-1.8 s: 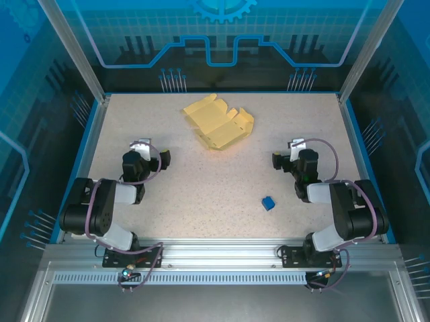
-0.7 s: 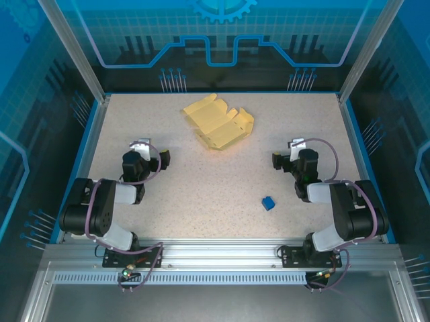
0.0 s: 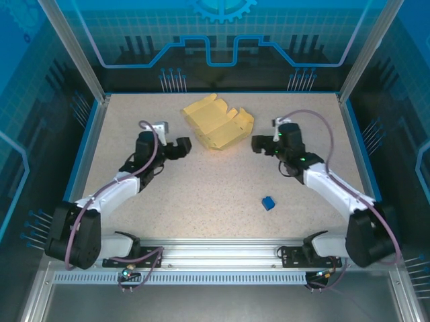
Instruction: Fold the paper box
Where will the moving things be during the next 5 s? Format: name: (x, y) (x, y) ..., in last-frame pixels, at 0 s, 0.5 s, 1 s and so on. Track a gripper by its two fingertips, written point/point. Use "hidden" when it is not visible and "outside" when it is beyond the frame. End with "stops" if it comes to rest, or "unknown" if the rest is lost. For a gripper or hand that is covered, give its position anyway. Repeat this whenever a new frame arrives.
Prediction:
yellow paper box: (219, 123) (219, 123) (218, 123) (216, 123) (212, 125) (219, 133) (218, 147) (216, 151) stops
robot's left gripper: (168, 142)/(187, 140) (190, 150)/(209, 151) (190, 151)/(209, 151) (187, 150)/(206, 151) (184, 148)/(204, 149) (189, 125)/(209, 137) (200, 112)/(214, 133) (209, 126)/(212, 133) (212, 132)/(212, 133) (204, 131)/(204, 132) (204, 131)/(204, 132)
robot's right gripper: (257, 138)/(280, 138) (242, 139)/(260, 141) (237, 138)/(249, 144) (237, 137)/(244, 142) (239, 131)/(239, 131) (246, 120)/(246, 120) (244, 132)/(244, 132) (244, 134)/(244, 134) (244, 133)/(244, 131) (241, 131)/(243, 124) (243, 128)/(244, 122)

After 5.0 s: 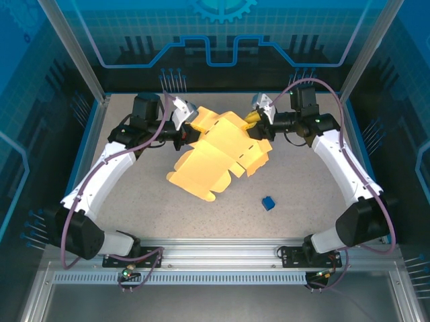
yellow paper box: (217, 152) (216, 154) (216, 157) (216, 161) (217, 162) (217, 163) (217, 164) (221, 172) (226, 171) (228, 169) (230, 169)
robot's left gripper: (204, 131)/(204, 132) (204, 132)/(204, 133) (203, 135)/(204, 135) (203, 138)/(203, 138) (203, 140)/(203, 140) (203, 141)/(203, 141) (202, 140)/(203, 140) (188, 138)/(199, 141) (210, 162)/(220, 166) (226, 174)/(231, 175) (230, 173)/(233, 173)
robot's right gripper: (243, 129)/(244, 122) (240, 128)/(240, 127) (237, 128)/(237, 127) (236, 131)/(237, 130) (238, 135)/(238, 134) (237, 136)/(238, 135) (236, 134)/(237, 133) (241, 151)/(241, 151) (249, 151)/(249, 150) stops

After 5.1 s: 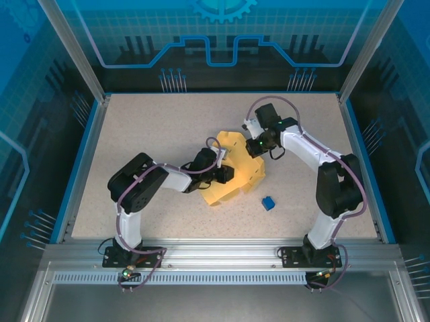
yellow paper box: (230, 168) (229, 169) (228, 169) (230, 168) (228, 167) (227, 172) (226, 175) stops
robot's left gripper: (231, 172)/(233, 172) (232, 169)/(235, 170) (232, 169)/(235, 170) (219, 169)/(226, 169) (199, 162)/(208, 161) (209, 157)/(218, 161) (207, 157)/(219, 162) (211, 160)/(220, 164) (218, 162)/(226, 166) (218, 164)/(226, 168) (214, 144)/(222, 148)
robot's right gripper: (250, 151)/(250, 151) (237, 156)/(237, 156) (240, 153)/(240, 153) (246, 146)/(246, 145) (245, 145)/(245, 145) (242, 149)/(242, 149) (242, 152)/(242, 152) stops

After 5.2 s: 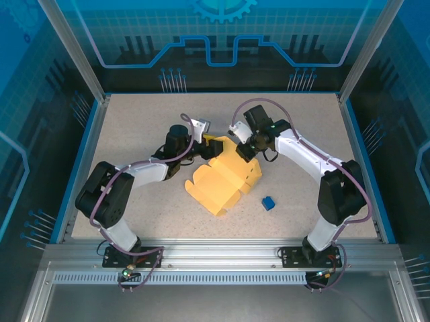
yellow paper box: (224, 175) (222, 175) (225, 175) (228, 175) (230, 173) (231, 170) (232, 167) (232, 168) stops
robot's left gripper: (216, 139)/(224, 143) (225, 144)/(229, 147) (214, 145)/(220, 149) (180, 136)/(193, 138) (173, 148)/(185, 147) (183, 148)/(194, 148) (188, 147)/(198, 148) (192, 144)/(202, 145) (202, 146)/(211, 148) (203, 147)/(211, 149) (209, 154)/(217, 156)
robot's right gripper: (240, 152)/(240, 152) (238, 152)/(238, 152) (241, 152)/(241, 152) (239, 152)/(239, 152) (237, 148)/(237, 148) (238, 144)/(238, 144) (238, 142)/(238, 142) (239, 142)/(239, 142) (240, 143)/(240, 143) stops

